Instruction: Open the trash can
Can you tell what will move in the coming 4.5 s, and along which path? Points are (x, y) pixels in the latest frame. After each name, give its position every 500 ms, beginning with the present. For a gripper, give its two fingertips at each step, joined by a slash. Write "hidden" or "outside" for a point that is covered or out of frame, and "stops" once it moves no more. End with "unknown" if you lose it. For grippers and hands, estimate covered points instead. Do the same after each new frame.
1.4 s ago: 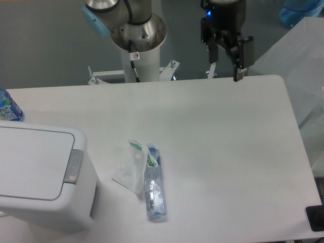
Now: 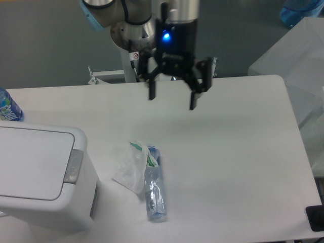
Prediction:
gripper: (193, 108)/(155, 99) (140, 140)/(99, 131) (124, 155)/(80, 150) (124, 167)/(81, 162) (126, 171)/(84, 167) (126, 172)/(84, 168) (123, 173)/(82, 169) (120, 175)/(79, 170) (120, 175)/(79, 170) (119, 175)/(77, 170)

